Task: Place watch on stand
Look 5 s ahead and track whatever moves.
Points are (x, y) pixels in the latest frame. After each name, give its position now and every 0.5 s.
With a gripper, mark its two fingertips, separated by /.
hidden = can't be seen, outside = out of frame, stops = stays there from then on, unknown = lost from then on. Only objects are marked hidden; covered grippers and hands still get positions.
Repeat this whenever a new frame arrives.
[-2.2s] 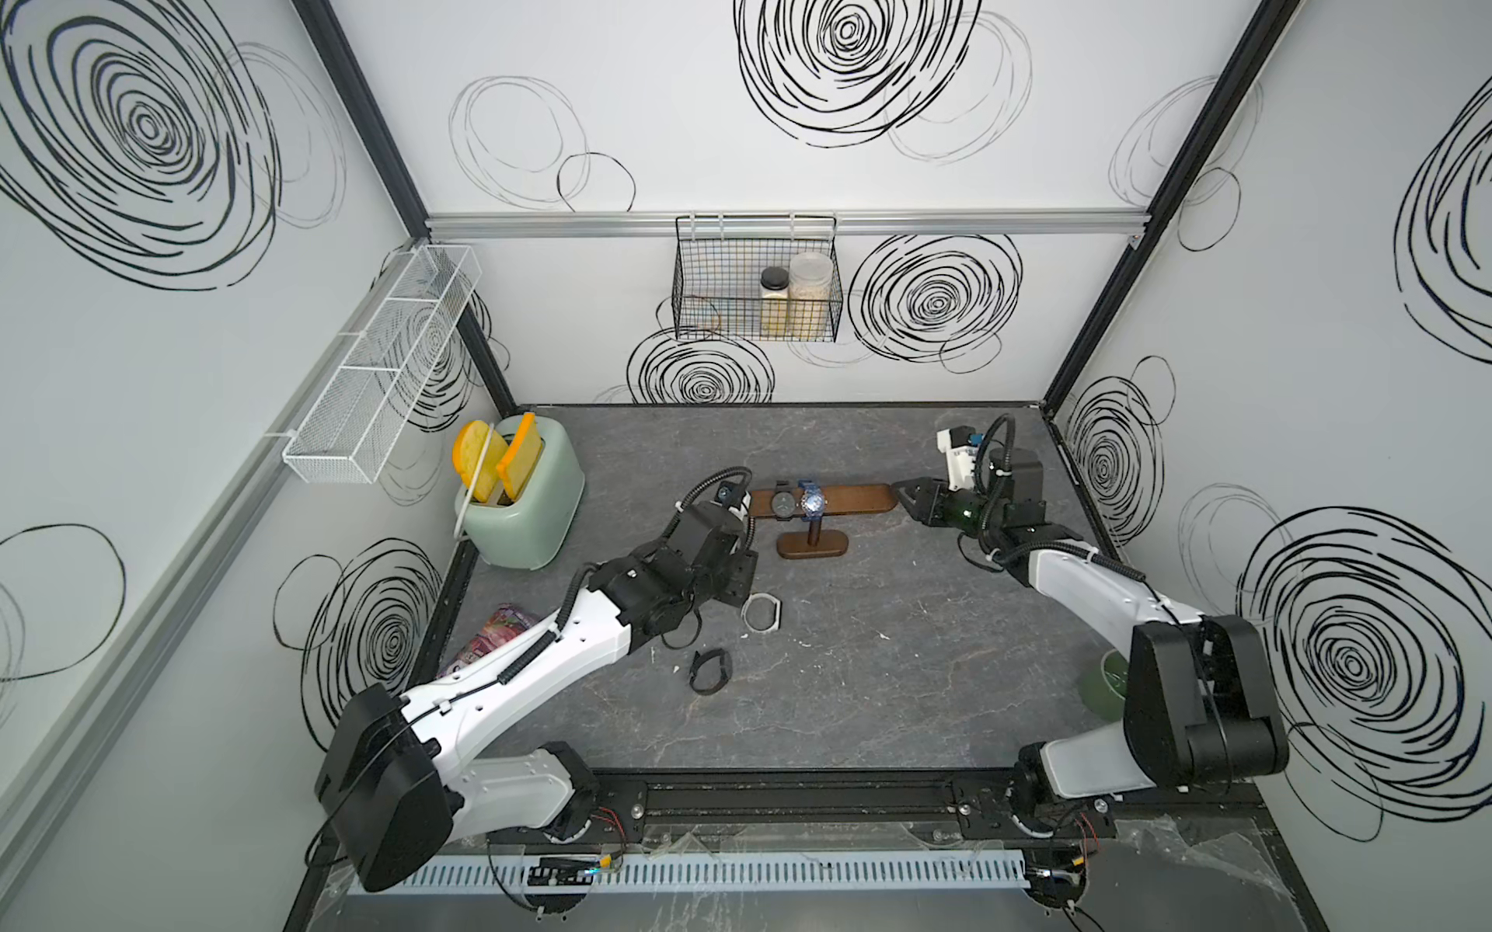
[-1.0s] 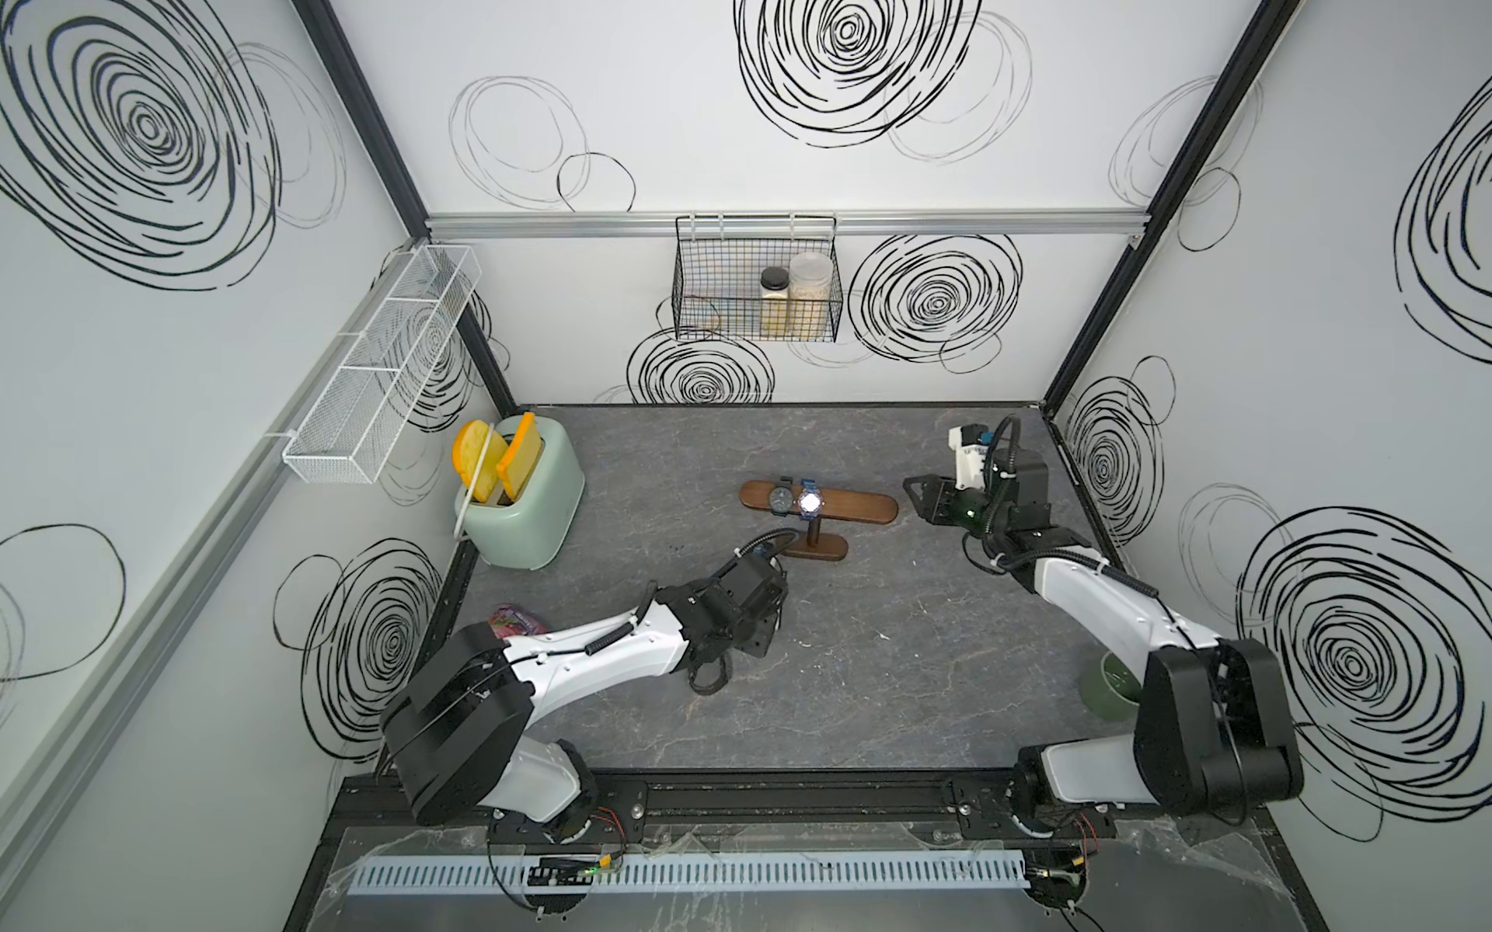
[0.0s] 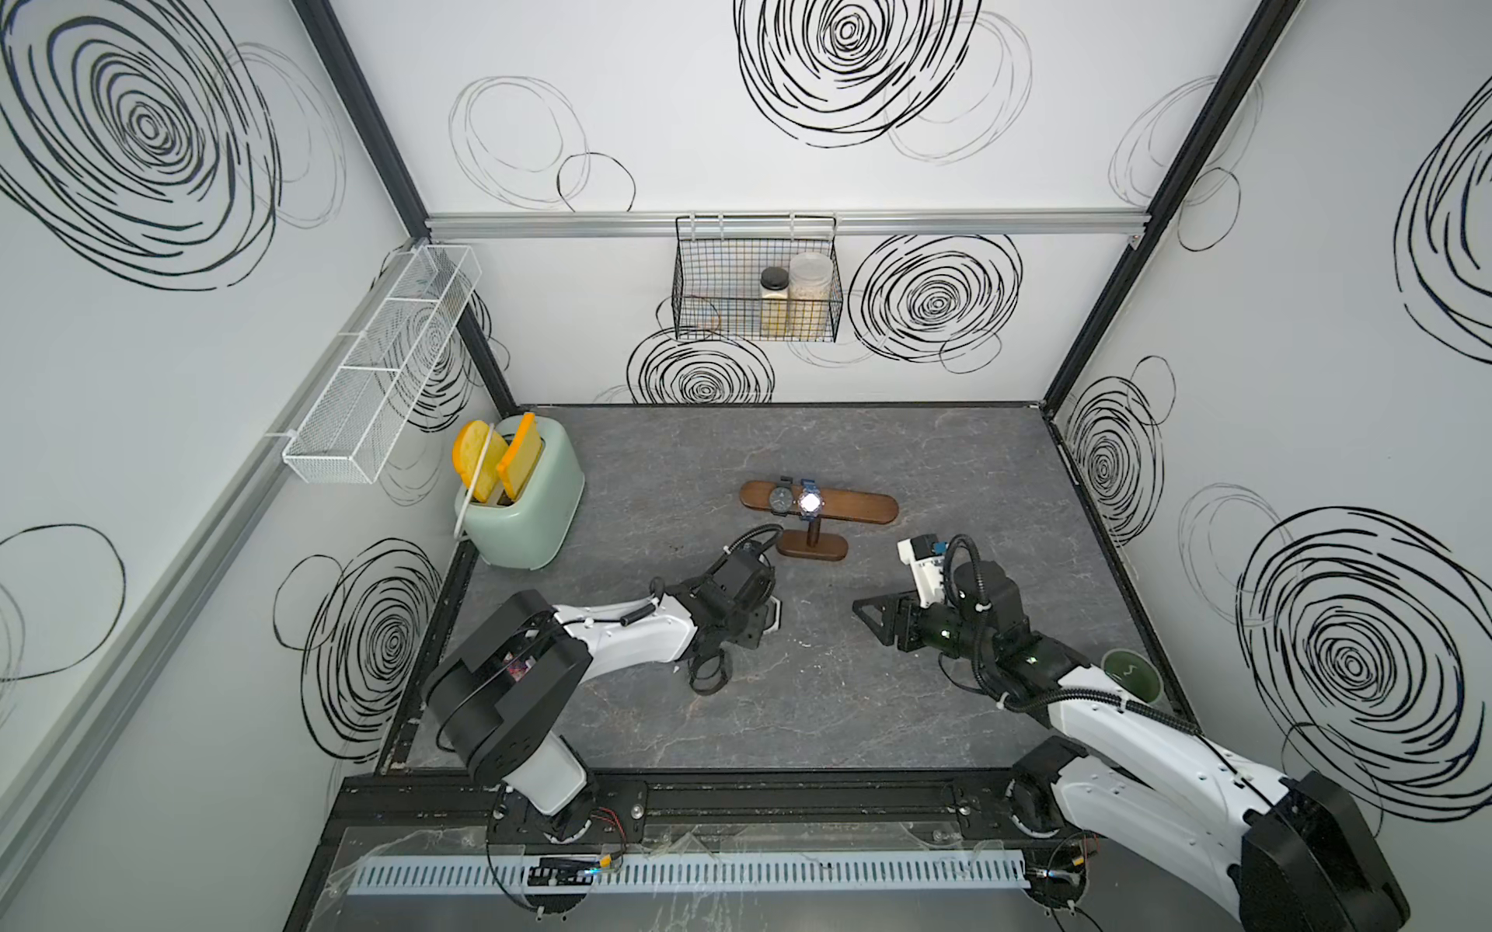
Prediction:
white-strap watch: (760, 613) (767, 620) (772, 617) (778, 615) (783, 613) (780, 612) (789, 598) (843, 538) (906, 495) (911, 509) (908, 512)
robot's left gripper: (736, 609)/(755, 615) (747, 613)/(749, 614) (759, 600)/(761, 601) (763, 605)/(765, 606) (766, 607)/(768, 608) (765, 606)/(767, 607) (756, 600)/(770, 603) (709, 499)/(724, 499) (725, 489)/(736, 488) (733, 492)/(743, 492) (737, 495)/(747, 495)
robot's right gripper: (853, 606)/(874, 603) (843, 612)/(863, 607) (815, 625)/(832, 618) (796, 620)/(814, 614) (786, 616)/(801, 610) (785, 618)/(796, 614) (787, 612)/(794, 610) (851, 541)/(860, 539) (917, 499)/(927, 499) (919, 511)/(930, 511) (913, 516)/(923, 516)

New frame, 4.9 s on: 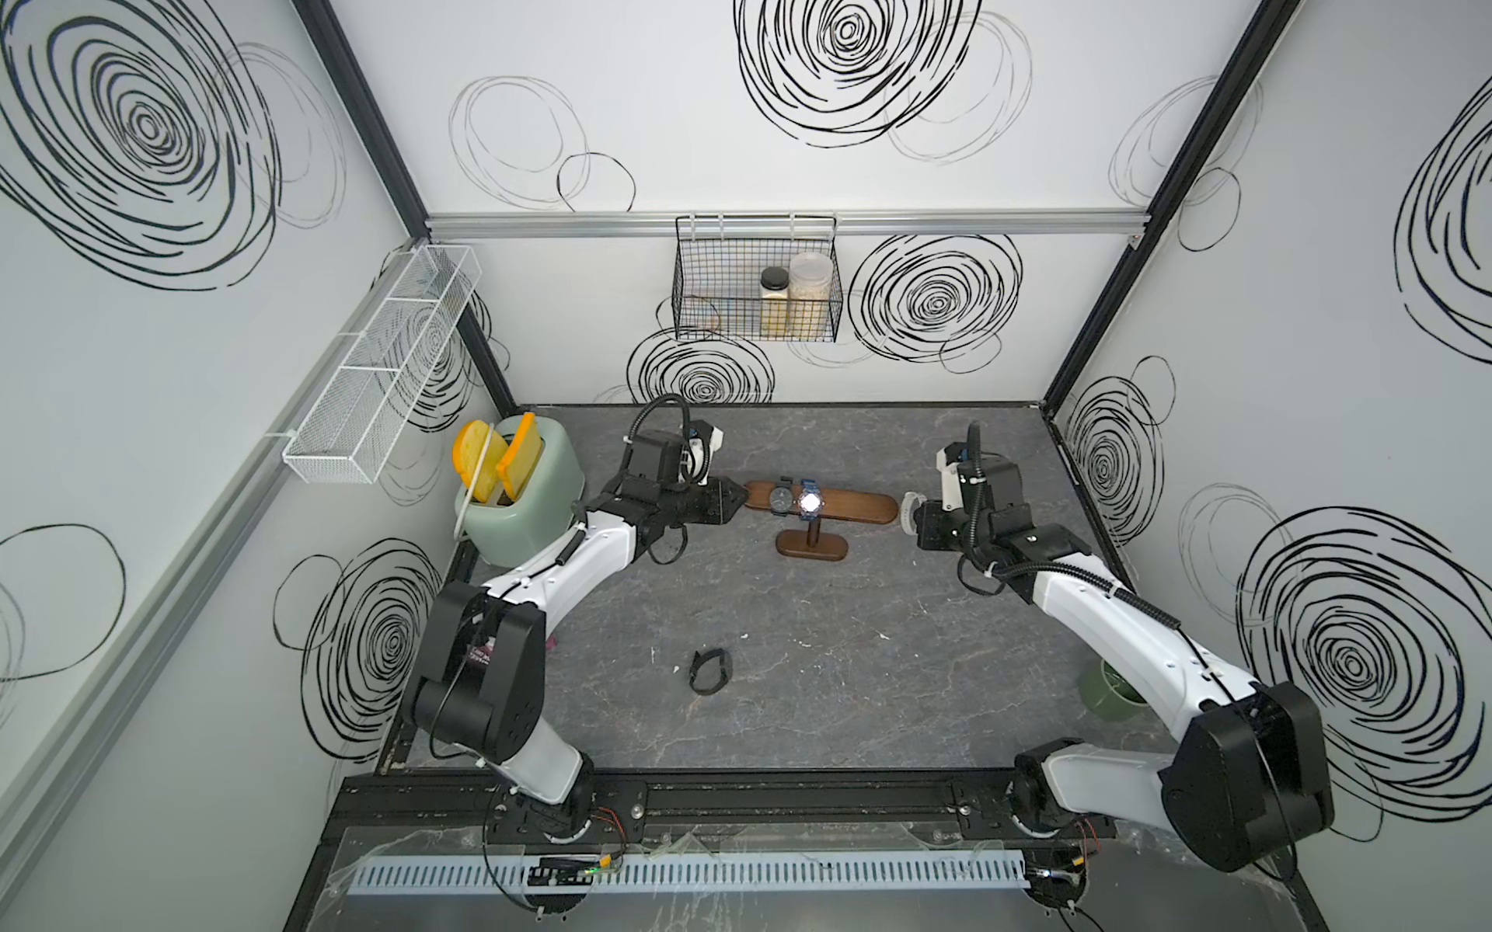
white-strap watch: (909, 513) (902, 511) (892, 509) (872, 505) (850, 500) stops
robot's left gripper: (737, 495)/(748, 495) (736, 497)/(747, 498) (740, 500)/(752, 501) (743, 502)/(755, 503) (745, 504)/(758, 505) (747, 505)/(760, 507) (746, 507)/(759, 508) (747, 507)/(760, 509) (746, 507)/(760, 510) (721, 515)/(742, 517) (651, 571)/(684, 568)
robot's right gripper: (916, 514)/(926, 515) (902, 521)/(912, 521) (892, 511)/(902, 511) (869, 507)/(879, 506) (847, 499)/(857, 498) (835, 494)/(846, 493) (836, 495)/(849, 493) (834, 487)/(850, 486) (833, 482)/(867, 478) (797, 605)/(833, 592) (724, 667)/(758, 649)

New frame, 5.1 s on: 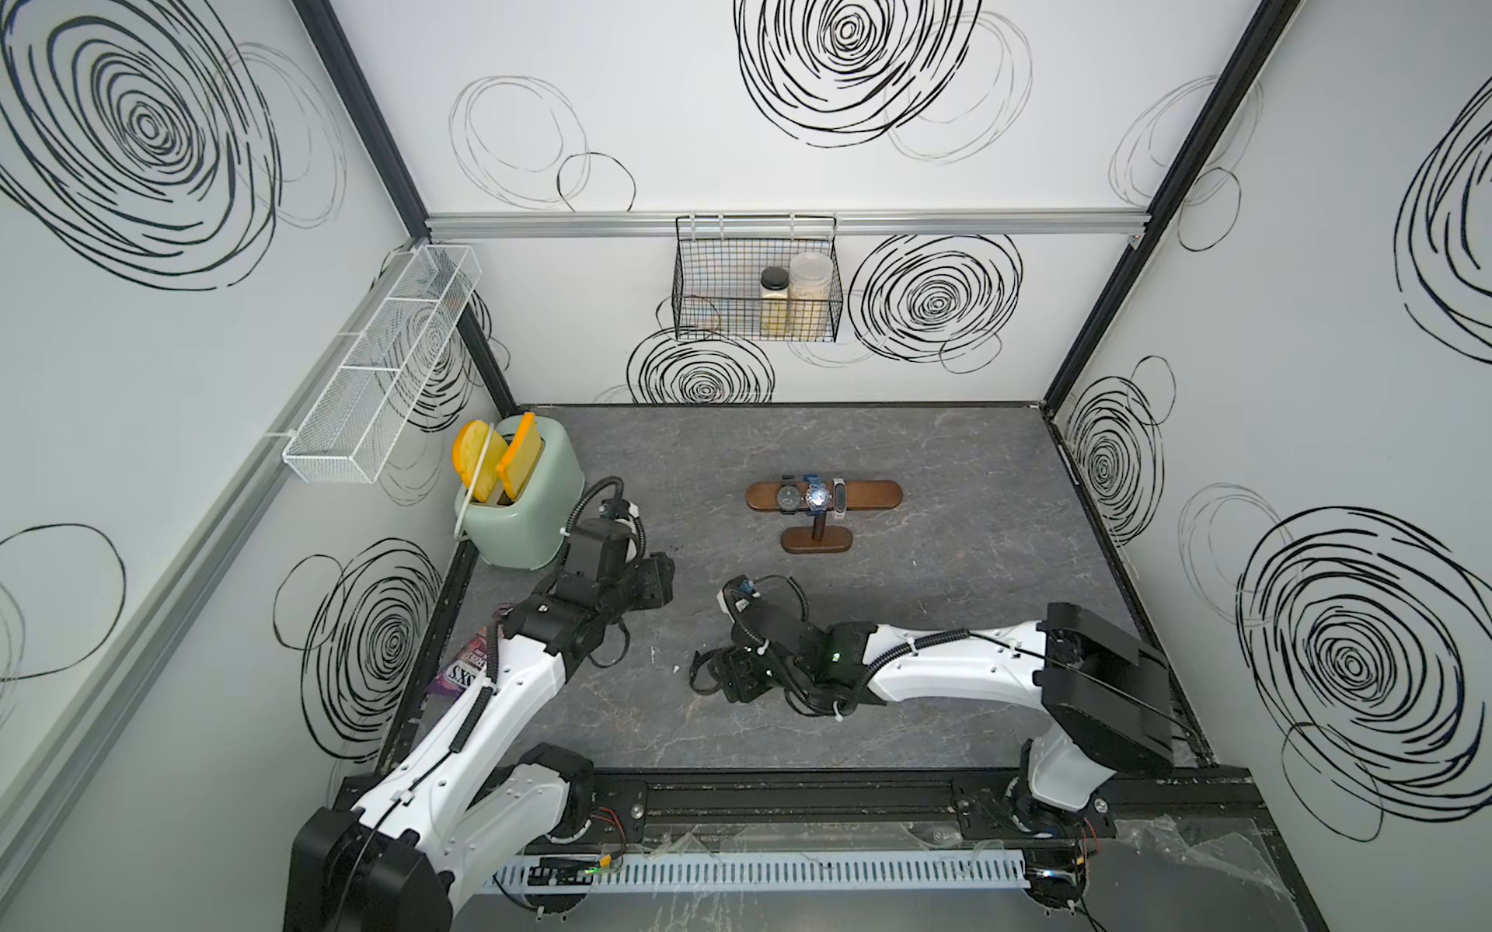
black watch: (709, 671) (709, 671) (733, 639) (763, 609) (795, 585) (794, 585) (789, 587) (783, 585) (777, 583) (779, 582) (790, 585)
robot's left gripper: (639, 571)/(672, 566) (631, 574)/(664, 568) (634, 575)/(666, 569) (702, 592)/(729, 594) (748, 599)/(773, 601) (766, 597)/(789, 599) (773, 593)/(795, 595) (786, 590)/(791, 591) (774, 582)/(777, 582) (768, 578)/(770, 578) (781, 578)/(783, 579)
robot's right gripper: (711, 667)/(744, 650) (711, 670)/(734, 658) (729, 659)/(733, 657) (802, 578)/(807, 576) (815, 575)/(820, 574) (816, 578)/(821, 577) (812, 582)/(817, 581) (810, 585)/(815, 583) (802, 585)/(831, 576) (825, 587)/(856, 572) (803, 598)/(827, 584)

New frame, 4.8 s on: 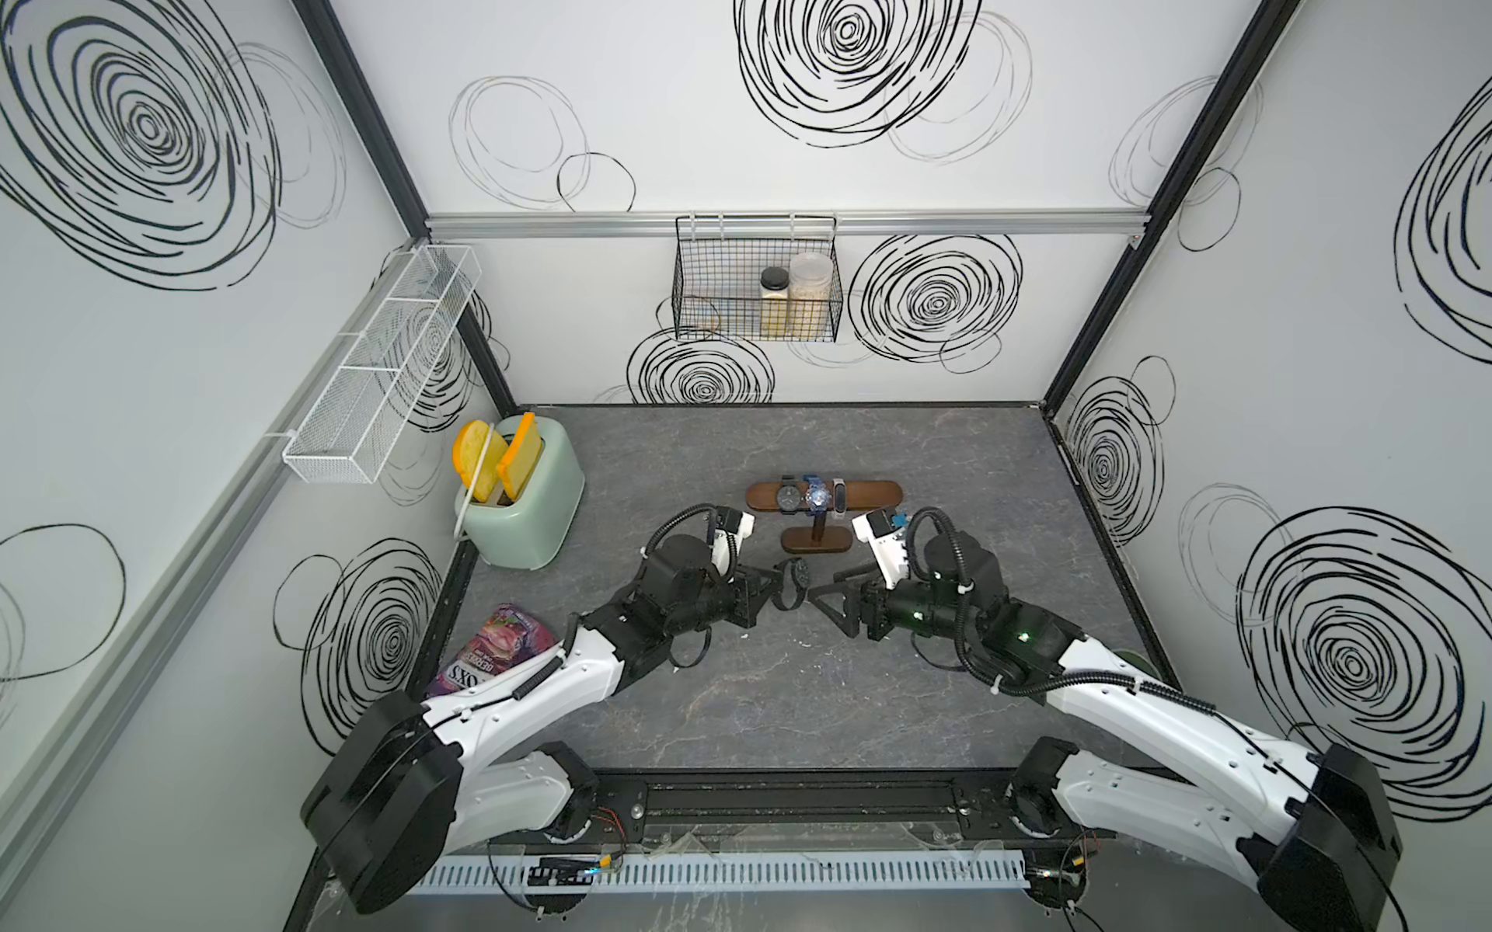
black watch: (790, 585) (790, 586) (790, 587) (788, 588) (786, 589) (786, 588) (786, 587) (786, 587) (786, 587) (786, 585) (826, 550)
robot's left gripper: (778, 578)/(780, 578) (781, 579)/(784, 580) (780, 579)/(782, 580) (777, 581)/(779, 582) (776, 578)/(778, 579) (775, 577)/(778, 578) (774, 577)/(777, 578) (774, 576)/(776, 576) (777, 575)/(779, 576) (776, 574)/(778, 575) (744, 535)/(756, 538)
robot's right gripper: (809, 595)/(834, 579) (796, 591)/(819, 578) (788, 585)/(808, 574) (789, 584)/(806, 576) (785, 584)/(805, 574) (787, 584)/(802, 576) (789, 583)/(800, 577) (786, 579)/(812, 567) (784, 584)/(804, 574) (785, 585)/(800, 577) (812, 552)/(829, 546)

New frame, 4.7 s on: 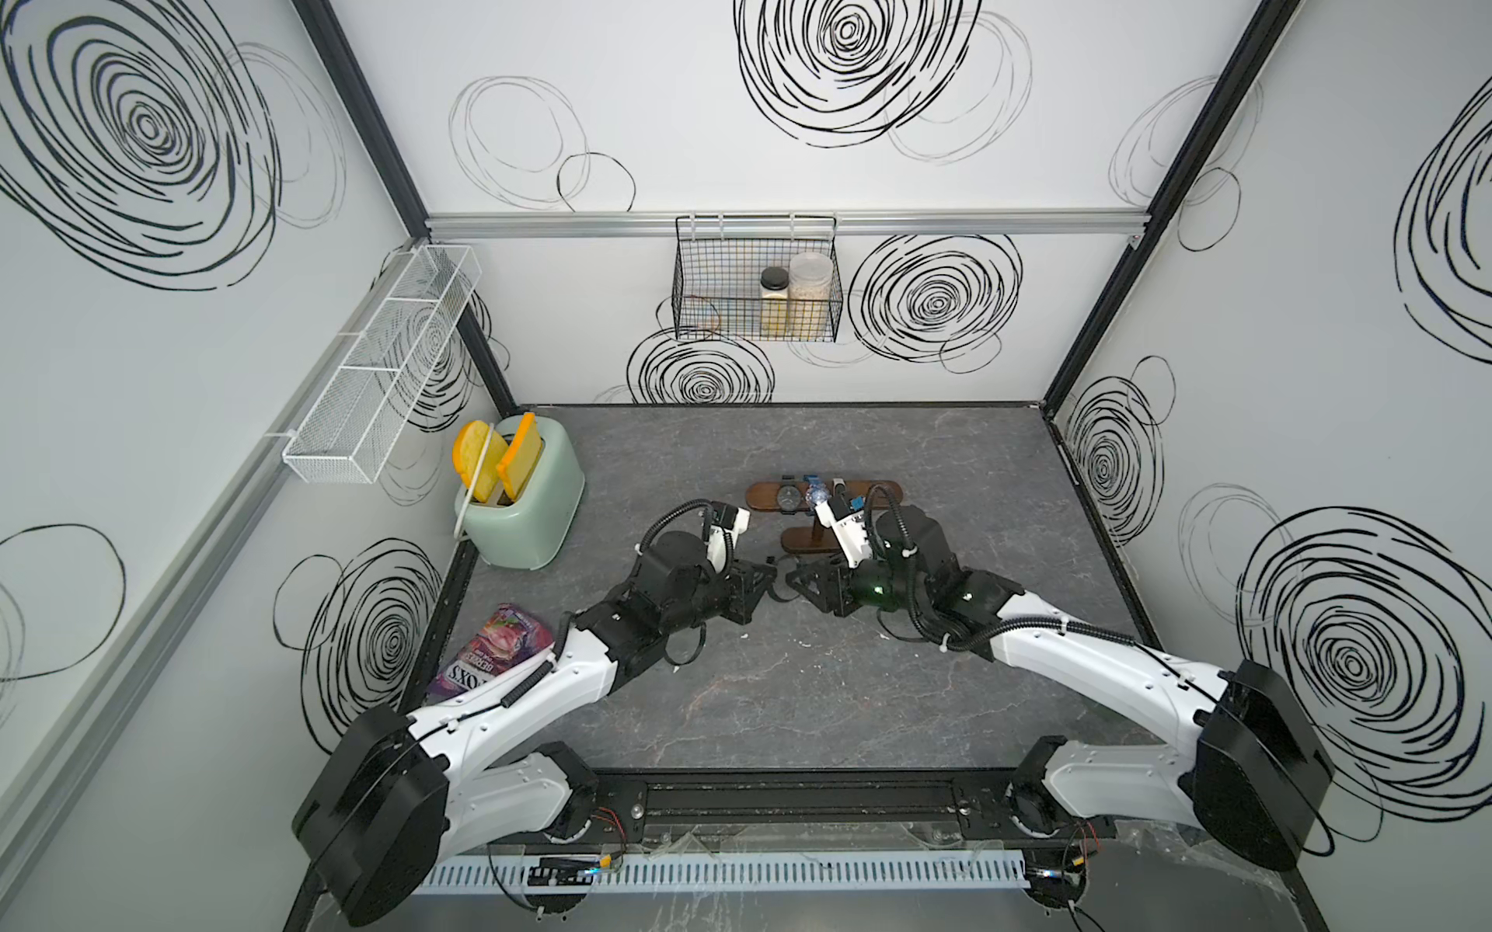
black watch: (786, 580) (862, 523) (913, 494) (926, 490) (921, 493) (911, 498) stops
robot's left gripper: (767, 569)/(774, 571) (722, 493)/(738, 494) (732, 491)/(746, 492) (736, 496)/(751, 497) (740, 498)/(755, 500) stops
robot's right gripper: (788, 578)/(803, 571) (855, 512)/(874, 507) (924, 489)/(947, 487) (936, 481)/(960, 480) (932, 479)/(955, 477) (917, 485)/(940, 483) (906, 492)/(929, 488) (902, 483)/(925, 479) (901, 475)/(924, 471) (900, 476)/(923, 471) (918, 473)/(941, 469)

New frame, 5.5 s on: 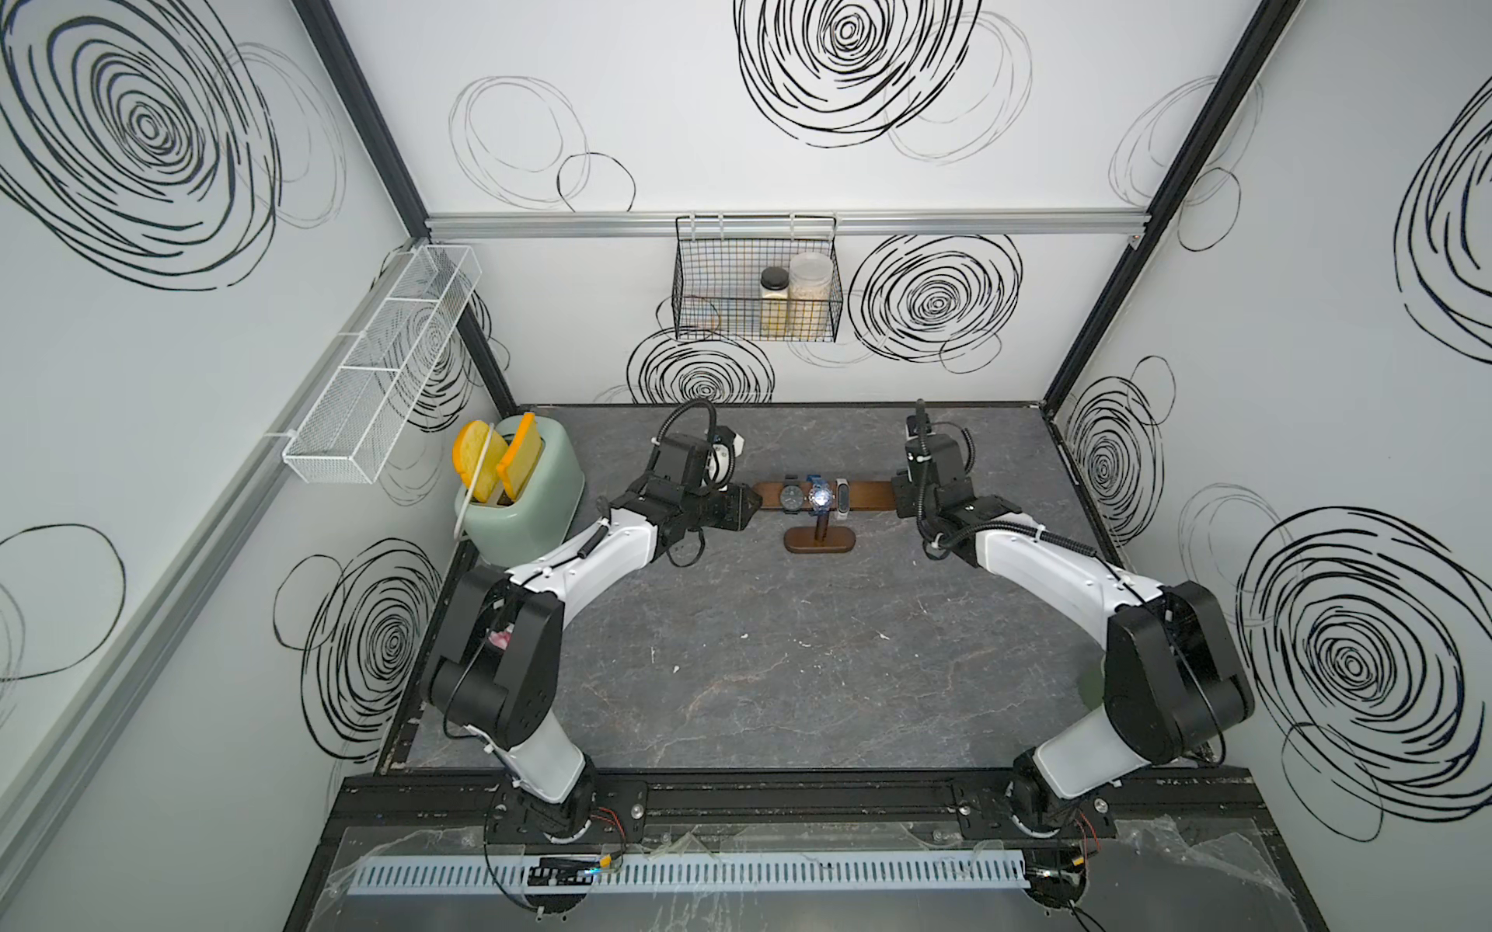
black watch: (902, 494) (894, 494) (886, 494) (892, 500) (900, 508) (915, 529) (886, 566) (874, 569) (893, 548) (897, 537) (900, 529)
robot's left gripper: (749, 500)/(763, 503) (749, 500)/(763, 503) (749, 500)/(763, 503) (754, 506)/(768, 508) (754, 507)/(769, 511) (727, 455)/(745, 456) (755, 434)/(772, 438) (764, 424)/(783, 429) (765, 432)/(783, 437) (761, 441)/(779, 446) (753, 439)/(773, 445)
robot's right gripper: (909, 476)/(931, 472) (900, 474)/(922, 470) (888, 476)/(910, 473) (898, 482)/(920, 480) (906, 489)/(928, 486) (929, 512)/(952, 511) (895, 557)/(917, 554) (881, 561)/(903, 557) (897, 539)/(919, 537) (902, 523)/(924, 521) (905, 515)/(927, 513)

